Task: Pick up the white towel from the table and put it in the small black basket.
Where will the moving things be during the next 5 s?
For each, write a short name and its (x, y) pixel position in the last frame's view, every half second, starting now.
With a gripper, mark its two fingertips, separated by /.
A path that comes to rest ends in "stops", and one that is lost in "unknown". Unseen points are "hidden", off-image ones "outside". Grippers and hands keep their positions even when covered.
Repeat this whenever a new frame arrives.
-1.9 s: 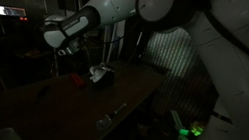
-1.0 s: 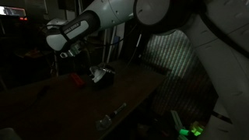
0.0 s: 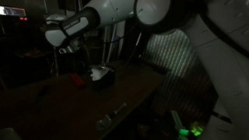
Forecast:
white towel: (99, 73) (98, 69) (98, 65) (98, 64) (99, 63) (100, 65) (102, 67) (103, 68) (103, 70) (103, 70) (101, 68)
gripper: (92, 73)/(92, 73) (90, 66)/(91, 67) (91, 61)/(92, 62) (93, 61)/(93, 61) (92, 60)/(92, 60) (98, 61)/(97, 61) (100, 64)/(99, 65) (99, 69)/(98, 70) (101, 72)/(100, 73) (100, 73)/(98, 73) (101, 61)/(93, 64)

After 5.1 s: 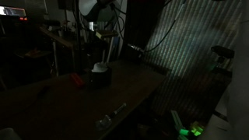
small black basket: (100, 77) (100, 77) (100, 77) (100, 79) (99, 80) (97, 81) (94, 82) (92, 82) stops
gripper: (101, 56)/(92, 59) (100, 50)/(93, 53) (100, 60)/(100, 61) (99, 66)/(99, 66) (101, 74)/(101, 74) (94, 81)/(94, 81) (90, 81)/(90, 81) (90, 66)/(90, 66) (89, 65)/(89, 65) (89, 69)/(89, 69) (88, 75)/(88, 75)

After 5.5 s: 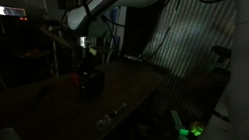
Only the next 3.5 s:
gripper: (88, 78)/(88, 78) (88, 78)/(88, 78) (89, 80)/(89, 80) (89, 82)/(89, 82) (90, 87)/(89, 87) (89, 85)/(89, 85) (86, 64)/(86, 64) (86, 45)/(85, 46)

